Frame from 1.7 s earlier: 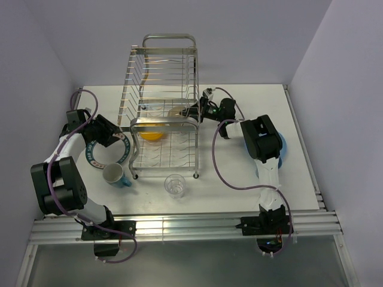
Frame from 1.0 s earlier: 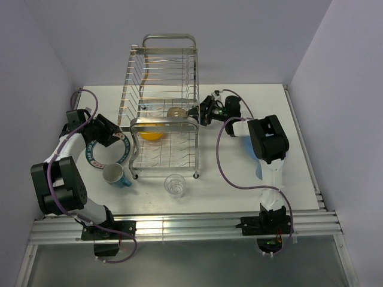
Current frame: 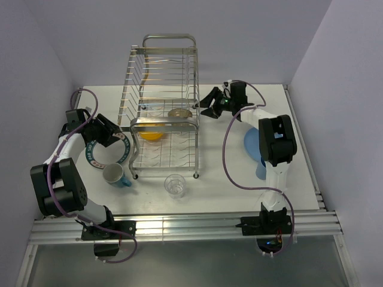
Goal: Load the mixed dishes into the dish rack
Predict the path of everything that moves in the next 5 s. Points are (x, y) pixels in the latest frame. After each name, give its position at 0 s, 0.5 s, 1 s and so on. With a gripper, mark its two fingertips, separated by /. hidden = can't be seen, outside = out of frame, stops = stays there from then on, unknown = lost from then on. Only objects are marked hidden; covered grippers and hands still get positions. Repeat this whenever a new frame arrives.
beige bowl: (180, 117) (177, 116) (176, 116) (176, 115) (176, 113) (175, 112) (174, 111) (174, 110) (174, 110) (174, 110) (179, 108)
robot's left gripper: (119, 138)/(124, 130) (119, 137)/(123, 130) (118, 135)/(122, 128) (118, 135)/(122, 129) (118, 136)/(123, 129) (118, 136)/(122, 129) (118, 136)/(122, 128) (117, 134)/(121, 126) (118, 132)/(125, 124) (127, 137)/(134, 131) (138, 130)/(140, 128)
robot's right gripper: (196, 106)/(201, 113) (189, 118)/(189, 118) (180, 118)/(180, 118) (184, 115)/(184, 115) (187, 110)/(187, 110) (186, 108)/(186, 108) (186, 109)/(186, 109) (187, 108)/(187, 108) (195, 114)/(200, 116) (191, 128)/(198, 129) (197, 131)/(197, 131)

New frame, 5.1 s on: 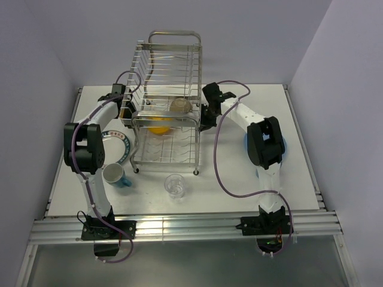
two-tier metal dish rack: (165, 100) (178, 98) stops
beige bowl: (181, 108) (189, 105) stops
yellow bowl: (159, 124) (169, 122) stops
robot's left gripper: (140, 128)/(143, 126) (151, 126)/(154, 125) (146, 129)/(154, 124) (128, 119)/(138, 112) (108, 152)/(118, 145) (101, 168)/(110, 161) (102, 175)/(111, 168) (102, 181)/(112, 174) (99, 181)/(111, 172) (106, 184)/(117, 174) (103, 182)/(114, 172)
robot's right gripper: (199, 131)/(199, 131) (210, 126)/(210, 126) (210, 120)/(222, 125) (227, 118)/(244, 124) (230, 139)/(248, 146) (226, 143)/(243, 149) (223, 148)/(239, 151) stops

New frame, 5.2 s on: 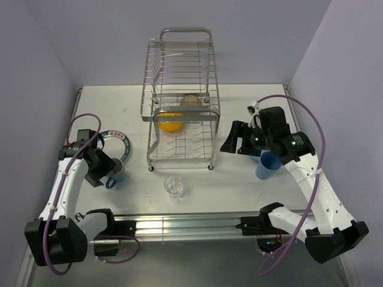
teal mug with red flower: (114, 172) (119, 173) (122, 172) (125, 165) (131, 154) (137, 154) (136, 158) (133, 158) (132, 155) (130, 154) (127, 155)
robot's left gripper: (103, 183)/(114, 173) (109, 181)/(113, 177) (115, 181)/(116, 179) (117, 167)/(118, 165) (125, 160)/(126, 158) (138, 160)/(139, 159) (139, 160)/(139, 159) (136, 159)/(136, 158) (135, 155)/(135, 155) stops
robot's right gripper: (221, 149)/(237, 152) (222, 150)/(238, 152) (222, 150)/(238, 153) (213, 159)/(227, 163) (214, 155)/(227, 159) (213, 154)/(223, 159) (205, 159)/(210, 166) (169, 151)/(176, 158) (151, 148)/(158, 156) (137, 148)/(142, 156) (134, 149)/(140, 157)

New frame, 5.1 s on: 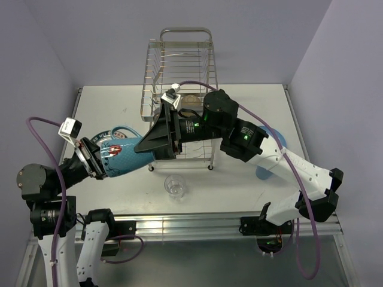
teal mug with red flower: (127, 155) (150, 142) (173, 129) (212, 105) (247, 99) (258, 103) (240, 106) (222, 109) (211, 112) (207, 116) (203, 118)
robot's left gripper: (134, 154)/(133, 154) (137, 158)/(133, 153) (136, 150)/(133, 146) (131, 151)/(136, 145) (134, 155)/(140, 145) (127, 157)/(136, 146) (125, 159)/(134, 148) (127, 166)/(135, 154) stops
robot's right gripper: (134, 149)/(139, 157) (133, 149)/(138, 157) (168, 139)/(172, 147) (220, 103)/(225, 111) (258, 87)/(263, 99) (255, 110)/(265, 122) (230, 116)/(242, 125) (214, 104)/(226, 111) (207, 107)/(218, 113) (201, 112)/(214, 117) (200, 114)/(213, 118)

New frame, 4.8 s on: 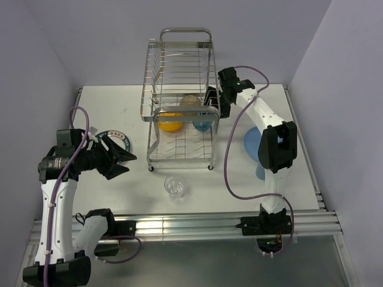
clear drinking glass: (175, 186) (175, 186) (175, 186) (175, 186) (175, 186) (173, 184) (174, 181) (184, 171) (195, 159) (193, 161) (192, 165)
robot's left gripper: (128, 168)/(135, 157) (128, 169)/(135, 158) (133, 176)/(139, 166) (145, 181)/(152, 171) (158, 180)/(165, 172) (164, 187)/(170, 181) (164, 189)/(164, 189) (180, 172)/(180, 172) (185, 168)/(185, 168) (184, 170)/(184, 170) (182, 174)/(182, 170)
robot's right gripper: (202, 114)/(215, 118) (200, 113)/(213, 116) (195, 114)/(211, 119) (191, 118)/(206, 124) (205, 116)/(219, 125) (223, 122)/(236, 132) (230, 135)/(244, 145) (216, 160)/(226, 171) (212, 164)/(216, 176) (203, 156)/(205, 168) (195, 158)/(196, 168)

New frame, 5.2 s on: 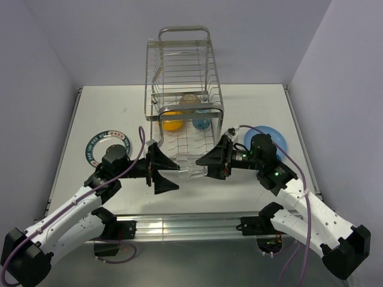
clear drinking glass: (191, 167) (220, 153) (242, 143) (230, 128) (215, 126) (207, 133) (203, 136) (202, 136) (203, 134) stops
robot's left gripper: (178, 186)/(180, 168) (168, 190)/(173, 171) (165, 189)/(172, 170) (163, 187)/(169, 168) (163, 186)/(170, 167) (163, 183)/(170, 164) (162, 182)/(169, 164) (163, 181)/(170, 162) (163, 182)/(170, 164) (163, 182)/(170, 164) (161, 185)/(169, 167)
robot's right gripper: (197, 161)/(199, 171) (231, 150)/(242, 159) (241, 138)/(255, 147) (224, 125)/(237, 133) (211, 121)/(224, 127) (207, 132)/(220, 137) (202, 133)/(216, 137) (199, 132)/(217, 137) (230, 115)/(248, 124) (251, 145)/(268, 153) (252, 159)/(266, 165)

